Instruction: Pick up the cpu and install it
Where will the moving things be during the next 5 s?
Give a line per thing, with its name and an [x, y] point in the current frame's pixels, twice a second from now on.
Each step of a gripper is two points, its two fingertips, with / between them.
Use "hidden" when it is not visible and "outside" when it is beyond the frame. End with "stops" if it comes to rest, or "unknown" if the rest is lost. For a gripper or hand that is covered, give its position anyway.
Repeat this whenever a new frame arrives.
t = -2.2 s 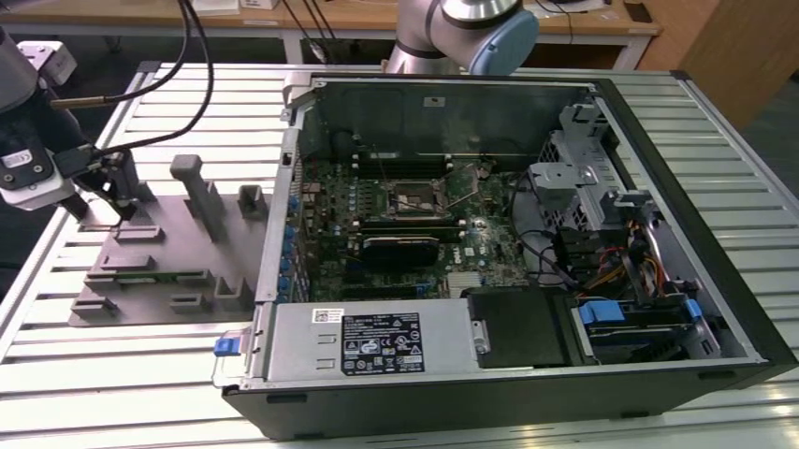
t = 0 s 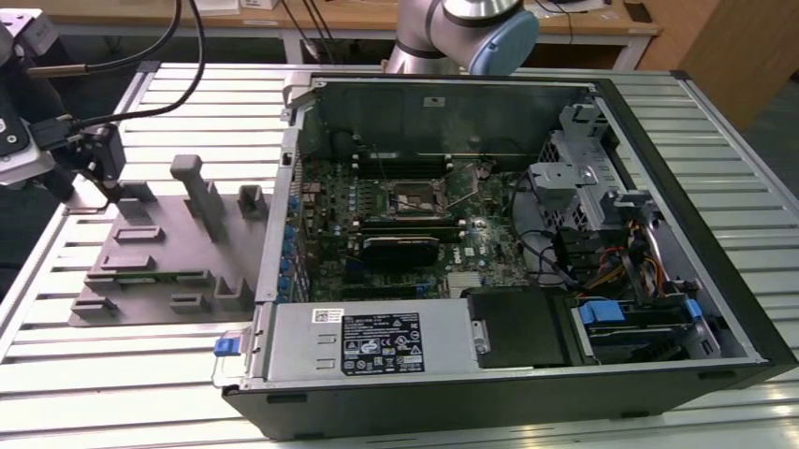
silver square CPU: [85, 197] [82, 193] [79, 190] [76, 187] [73, 184] [70, 180] [68, 177] [64, 173] [60, 168] [57, 163] [53, 158]
gripper: [117, 197]/[78, 198] [115, 194]/[75, 194] [112, 190]/[71, 190] [109, 186]/[68, 186] [107, 183]/[66, 183] [105, 180]/[63, 180] [102, 176]/[60, 177] [100, 172]/[57, 173] [96, 168]/[53, 168] [93, 163]/[49, 163] [89, 158]/[45, 158]

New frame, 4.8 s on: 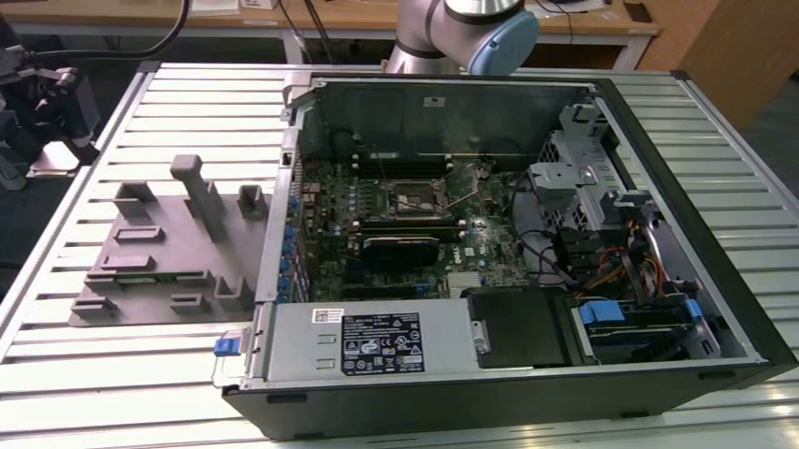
silver square CPU: [55, 160] [50, 155] [46, 150] [43, 146] [39, 141] [35, 136] [31, 131] [28, 127] [22, 120] [18, 112] [12, 104]
gripper: [91, 160]/[47, 160] [88, 155]/[43, 155] [84, 150]/[39, 151] [81, 146]/[36, 146] [78, 141]/[32, 141] [75, 136]/[28, 137] [71, 132]/[24, 132] [68, 126]/[20, 127] [64, 121]/[16, 121] [59, 113]/[9, 113] [54, 106]/[3, 106]

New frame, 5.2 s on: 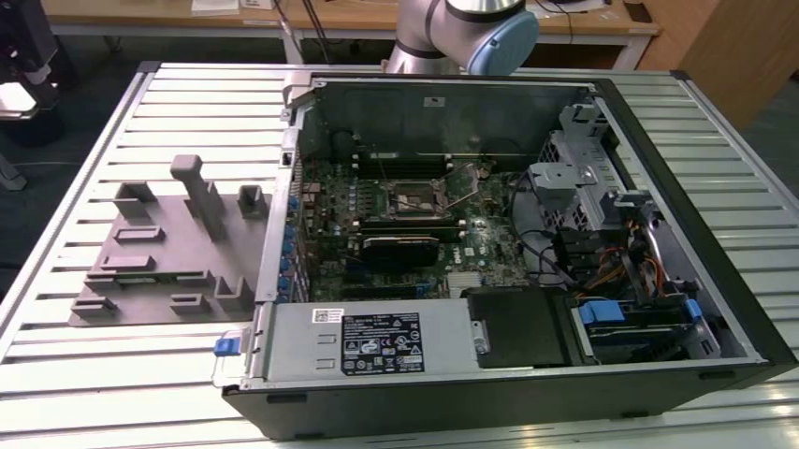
silver square CPU: [10, 101] [5, 94] [1, 86] [0, 79] [0, 73] [0, 71] [1, 71] [8, 71] [16, 71] [25, 71] [36, 71]
gripper: [52, 103]/[1, 103] [46, 96]/outside [42, 89]/outside [36, 81]/outside [30, 73]/outside [30, 73]/outside [35, 73]/outside [44, 73]/outside [54, 73]/[0, 73] [65, 73]/[11, 73] [77, 73]/[23, 73]

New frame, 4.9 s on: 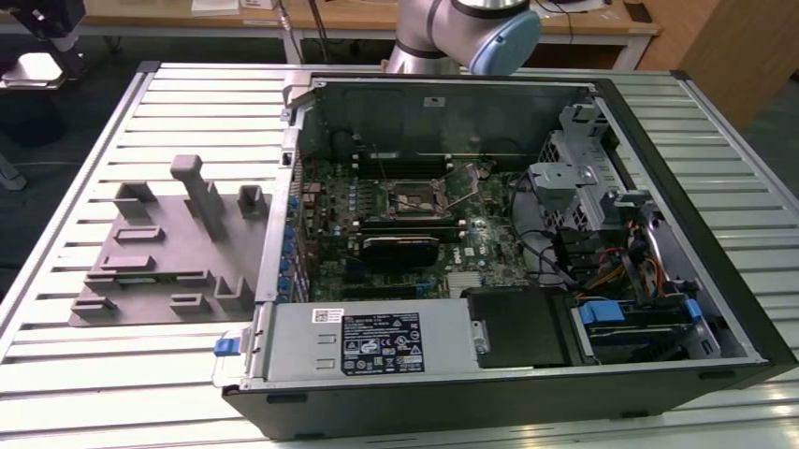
silver square CPU: [34, 71] [46, 71] [59, 71] [72, 71] [85, 71] [97, 71] [110, 71] [124, 71] [138, 71] [151, 72] [165, 72]
gripper: [75, 73]/[21, 73] [86, 73]/[33, 73] [98, 73]/[45, 73] [110, 73]/[58, 73] [123, 73]/[70, 73] [135, 73]/[83, 73] [147, 73]/[95, 73] [161, 73]/[108, 73] [173, 74]/[121, 73] [186, 74]/[134, 73] [199, 74]/[147, 74]

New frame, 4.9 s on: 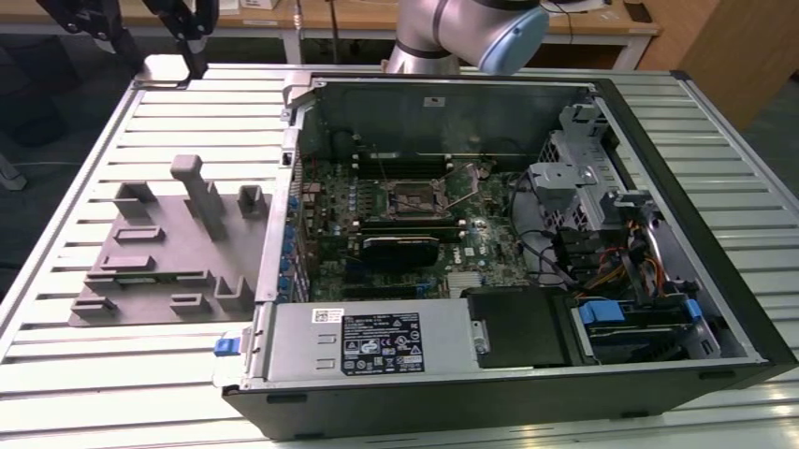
silver square CPU: [162, 72] [176, 72] [191, 72] [208, 72] [222, 72] [236, 72] [251, 72] [264, 72] [279, 72] [295, 72] [315, 73]
gripper: [196, 74]/[144, 74] [209, 74]/[158, 74] [222, 74]/[171, 74] [240, 74]/[190, 74] [254, 74]/[203, 74] [266, 74]/[216, 74] [279, 74]/[229, 74] [293, 75]/[243, 74] [309, 75]/[259, 75] [324, 75]/[275, 75] [341, 75]/[291, 75]

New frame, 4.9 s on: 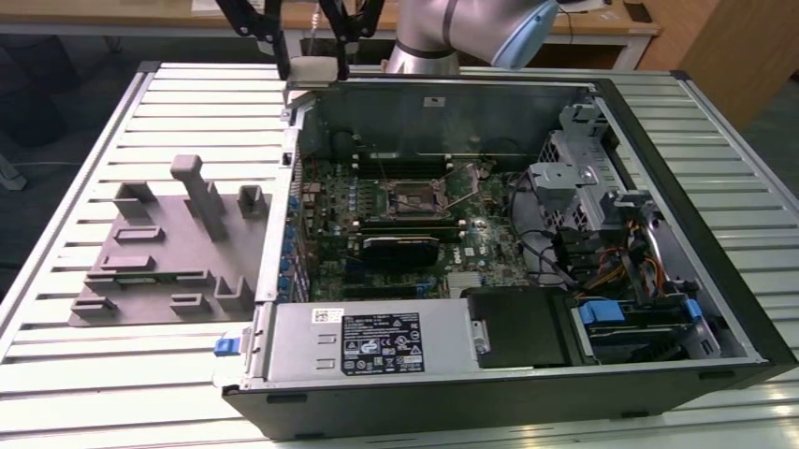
silver square CPU: [312, 72] [326, 73] [340, 74] [352, 75] [359, 80] [365, 84] [372, 89] [381, 93] [387, 95] [399, 101] [407, 106]
gripper: [337, 75]/[288, 75] [354, 76]/[304, 75] [368, 76]/[319, 76] [378, 78]/[330, 77] [384, 83]/[336, 82] [390, 88]/[343, 87] [397, 92]/[350, 92] [404, 96]/[357, 95] [412, 99]/[367, 98] [425, 105]/[380, 104] [429, 109]/[384, 108]

